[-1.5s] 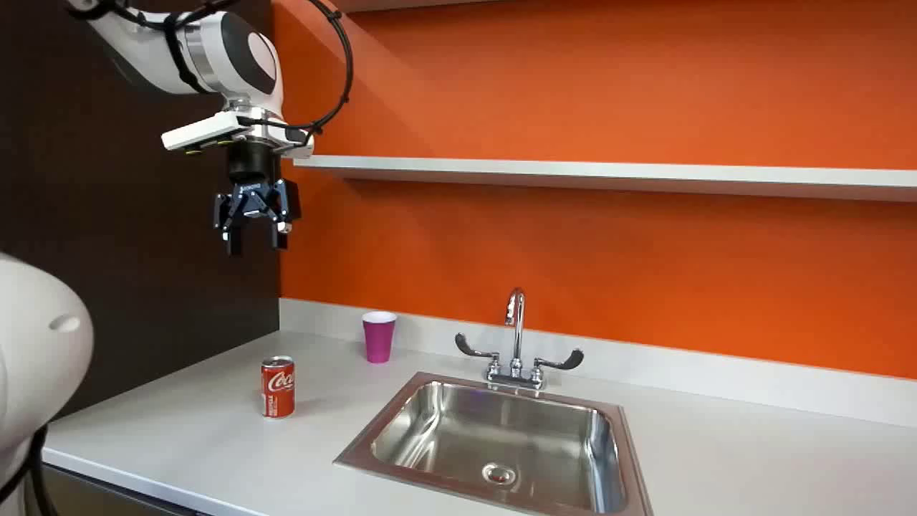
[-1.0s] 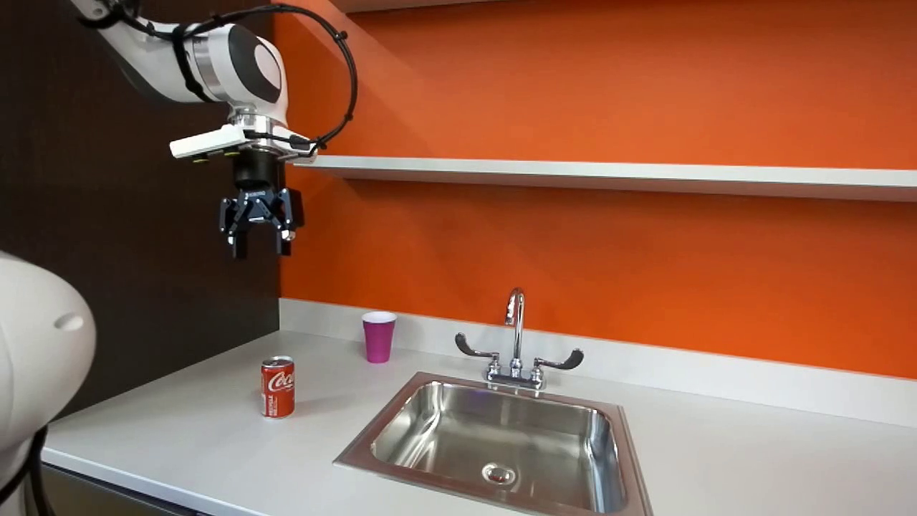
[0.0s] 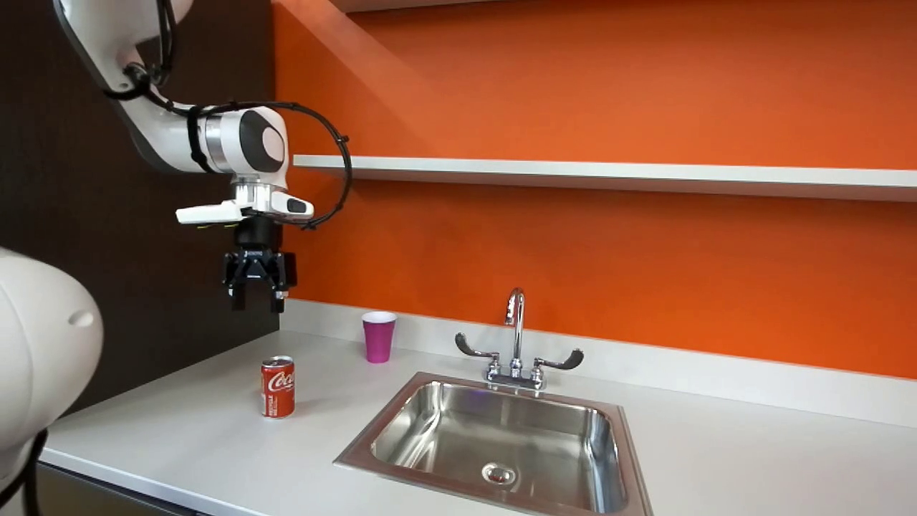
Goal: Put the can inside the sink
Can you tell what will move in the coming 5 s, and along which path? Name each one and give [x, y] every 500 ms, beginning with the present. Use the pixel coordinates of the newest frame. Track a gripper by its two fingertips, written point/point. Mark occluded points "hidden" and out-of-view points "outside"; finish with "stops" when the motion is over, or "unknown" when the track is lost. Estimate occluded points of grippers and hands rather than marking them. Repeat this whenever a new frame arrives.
red Coca-Cola can: [278, 387] [278, 387] [278, 387] [278, 387] [278, 387] [278, 387] [278, 387] [278, 387] [278, 386] [276, 380] [278, 367]
gripper: [280, 311]/[242, 309] [274, 332]/[238, 327] [283, 345]/[249, 338] [291, 354]/[259, 347] [291, 360]/[259, 353] [293, 368]/[261, 360] [294, 372]/[263, 364] [294, 374]/[263, 367] [292, 379]/[265, 372] [285, 380]/[265, 374] [286, 359]/[267, 354]

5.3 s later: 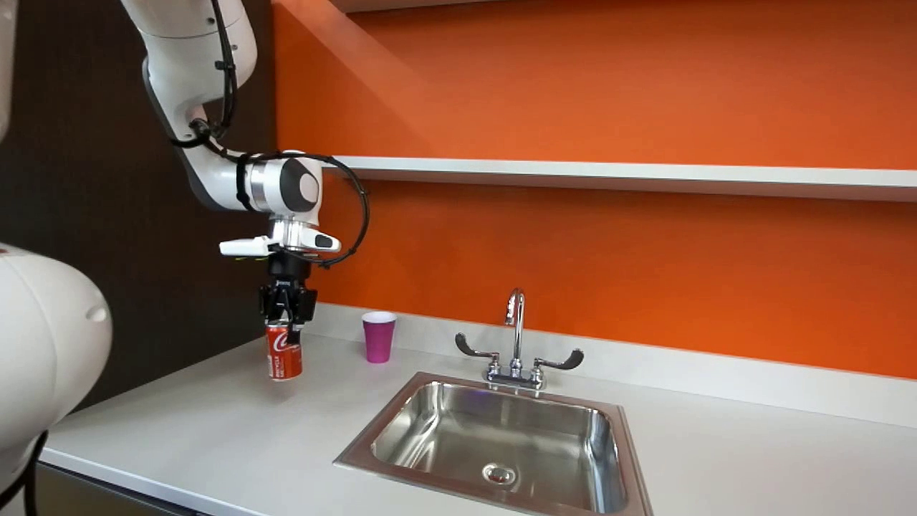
red Coca-Cola can: [284, 350] [326, 345] [381, 363] [418, 394] [428, 419] [431, 432] [435, 445] stops
gripper: [295, 342]/[275, 339] [335, 336]/[316, 332] [388, 357]/[371, 350] [427, 392]/[412, 381] [436, 417]/[424, 403] [438, 437]/[427, 421] [439, 450]/[429, 434] [443, 452]/[432, 437] [447, 450]/[432, 430] [456, 430]/[438, 408] [454, 408]/[428, 393]

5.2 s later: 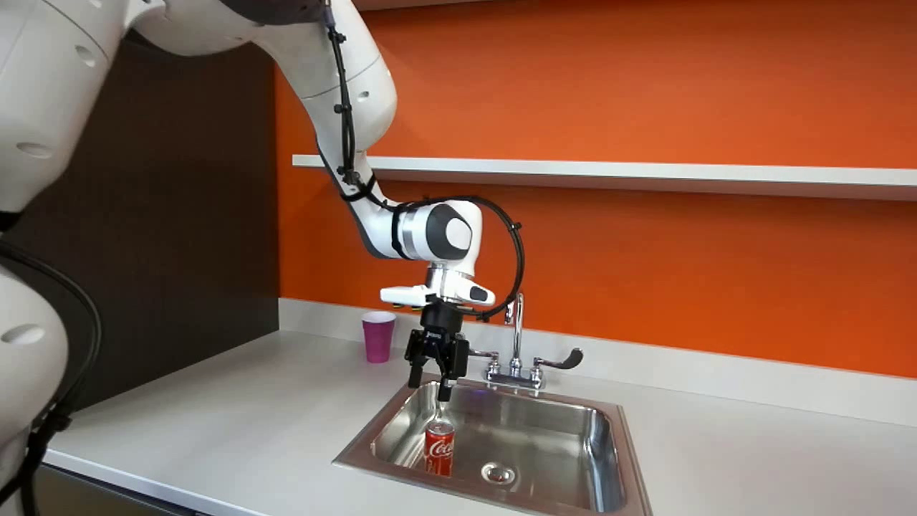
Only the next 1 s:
gripper: [445, 402]/[415, 389] [394, 385]/[359, 376] [345, 374]/[306, 367]

